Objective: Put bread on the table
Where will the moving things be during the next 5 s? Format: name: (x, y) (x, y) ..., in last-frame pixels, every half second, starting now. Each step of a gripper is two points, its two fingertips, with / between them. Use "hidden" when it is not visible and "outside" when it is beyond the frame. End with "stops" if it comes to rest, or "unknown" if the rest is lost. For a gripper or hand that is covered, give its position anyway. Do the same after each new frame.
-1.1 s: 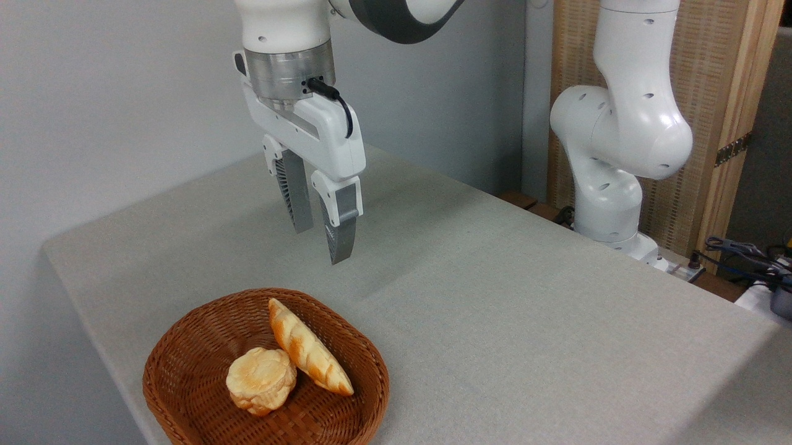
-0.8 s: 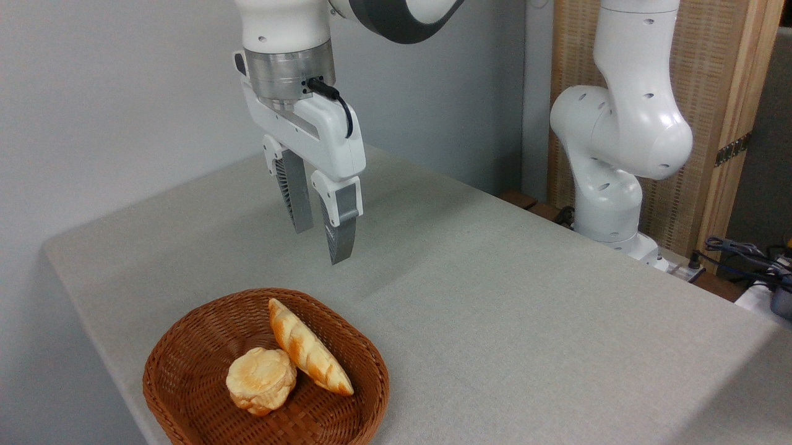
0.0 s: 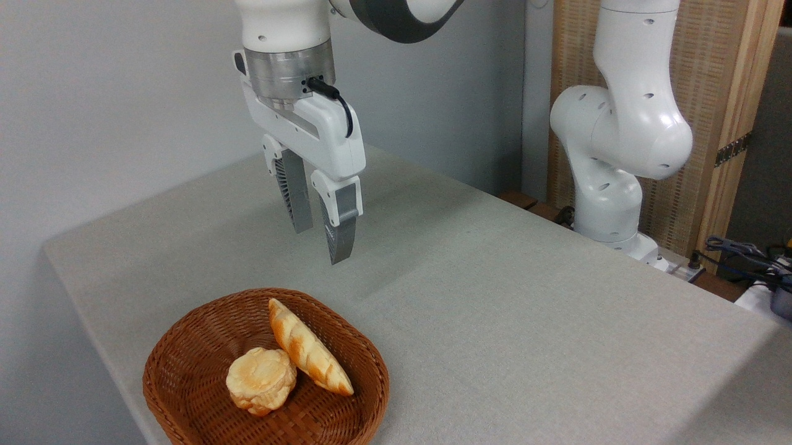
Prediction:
round bread bun: (261, 379) (261, 379) (261, 379) (260, 381) (255, 381) (244, 358) (247, 362) (224, 342) (260, 284) (332, 252) (360, 283)
long croissant bread: (308, 347) (308, 347) (308, 347) (308, 347) (306, 350) (306, 352) (309, 354) (301, 356) (281, 376) stops
robot gripper: (302, 230)/(338, 261) (286, 241)/(322, 273) (257, 308)/(296, 345) (240, 366)/(282, 402) (238, 372)/(278, 410) (230, 358)/(269, 398) (236, 357)/(259, 386) (213, 337)/(234, 363) (248, 281)/(272, 306) (317, 245)/(342, 266) (328, 255)/(353, 275)

